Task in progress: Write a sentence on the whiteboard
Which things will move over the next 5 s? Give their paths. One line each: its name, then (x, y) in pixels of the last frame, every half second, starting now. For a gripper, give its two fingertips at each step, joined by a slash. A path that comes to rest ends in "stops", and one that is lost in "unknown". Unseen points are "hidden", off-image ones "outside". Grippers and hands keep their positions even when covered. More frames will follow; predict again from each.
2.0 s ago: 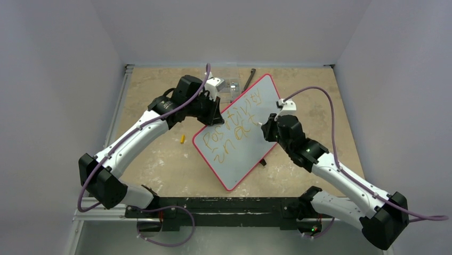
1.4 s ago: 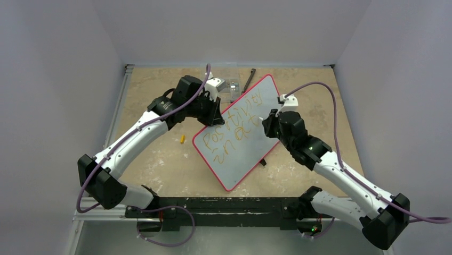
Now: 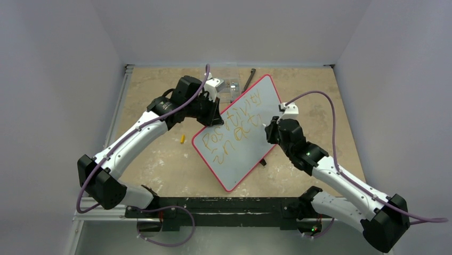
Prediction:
white marker: (268, 129) (270, 124) (265, 116) (263, 116) (267, 117) (272, 116) (275, 115) (271, 114) (269, 115) (270, 122) (273, 123)
robot's right gripper: (267, 128)/(268, 128) (268, 123)/(270, 123) (264, 114)/(266, 114) (262, 115)/(263, 115) (264, 117)/(266, 117) (271, 115)/(273, 116) (274, 114)/(276, 114) (269, 113)/(270, 113) (267, 115)/(268, 115) (268, 122)/(269, 122) (272, 122)/(274, 122)

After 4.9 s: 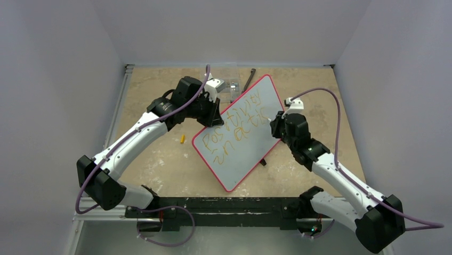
white marker: (273, 124) (272, 117) (271, 112) (269, 111) (277, 111) (275, 109) (275, 110) (276, 114) (276, 117) (275, 114) (276, 109)
robot's right gripper: (272, 123)/(273, 123) (272, 115)/(273, 115) (268, 111)/(270, 111) (268, 111)/(269, 111) (276, 111)/(277, 111) (274, 110)/(276, 110) (273, 105)/(275, 105) (274, 110)/(275, 110) (275, 117)/(276, 117) (274, 114)/(276, 114) (274, 107)/(276, 107)

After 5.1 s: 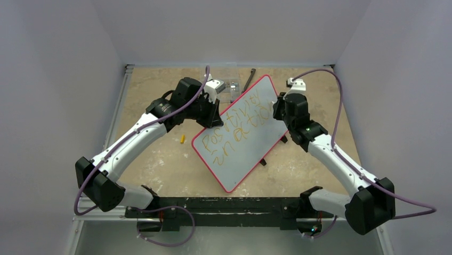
white marker: (276, 107) (279, 108) (281, 112) (282, 115) (283, 119) (285, 126) (281, 125) (285, 123) stops
robot's left gripper: (220, 122)/(221, 123) (220, 122)/(221, 123) (220, 122)/(221, 123) (220, 122)/(222, 123) (220, 122)/(222, 123) (220, 122)/(222, 123) (220, 122)/(222, 123) (220, 122)/(222, 123) (221, 119)/(222, 120) (223, 116)/(224, 116) (225, 113)/(226, 114)
robot's right gripper: (275, 105)/(277, 105) (278, 104)/(280, 105) (279, 112)/(281, 112) (280, 114)/(281, 114) (283, 116)/(285, 116) (283, 125)/(285, 126) (280, 124)/(281, 125) (284, 122)/(285, 123) stops

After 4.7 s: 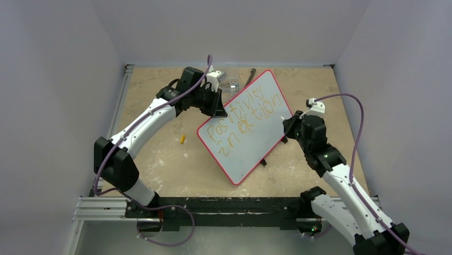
robot's left gripper: (224, 114)/(225, 115) (223, 113)/(225, 114) (217, 116)/(221, 117) (214, 116)/(220, 119) (211, 118)/(220, 122) (195, 110)/(209, 115) (172, 121)/(185, 122) (172, 138)/(182, 137) (177, 139)/(185, 138) (181, 137)/(186, 136) (182, 140)/(188, 139)

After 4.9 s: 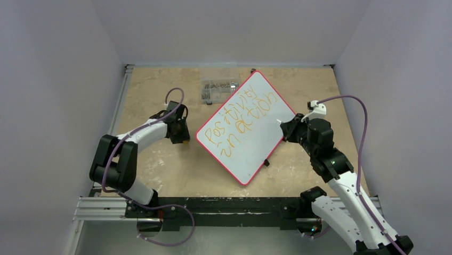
white marker: (284, 124) (284, 124) (284, 125) (281, 119) (269, 117) (250, 122) (233, 132) (231, 144) (229, 153) stops
yellow marker cap: (184, 140) (186, 140) (188, 139) (188, 141) (186, 139) (191, 141) (201, 150) (208, 159) (210, 162) stops
robot's left gripper: (183, 141)/(188, 140) (184, 141)/(189, 139) (189, 138)/(191, 137) (188, 141)/(189, 141) (186, 141)/(187, 141) (189, 141)/(189, 141) (200, 150)/(201, 151) (207, 160)/(207, 161) stops
robot's right gripper: (283, 124)/(284, 124) (283, 125)/(284, 125) (283, 125)/(285, 125) (281, 120)/(282, 120) (270, 116)/(271, 116) (253, 119)/(254, 119) (230, 132)/(230, 131) (232, 144)/(232, 143) (230, 154)/(230, 153) stops

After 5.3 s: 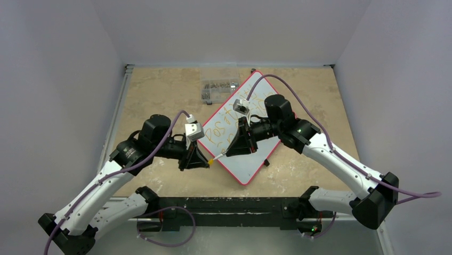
white marker: (225, 154) (224, 154) (224, 153) (223, 148) (223, 148) (222, 149) (222, 150) (222, 154) (221, 159) (218, 161) (213, 164)
robot's right gripper: (226, 153)/(226, 152) (224, 155)/(224, 154) (225, 153)/(225, 152) (224, 148)/(224, 147) (224, 149)/(224, 148) (224, 149)/(224, 148) (223, 151)/(223, 150) (221, 154)/(222, 153) (220, 161)/(220, 159) (217, 163)/(217, 161) (211, 165)/(211, 164)

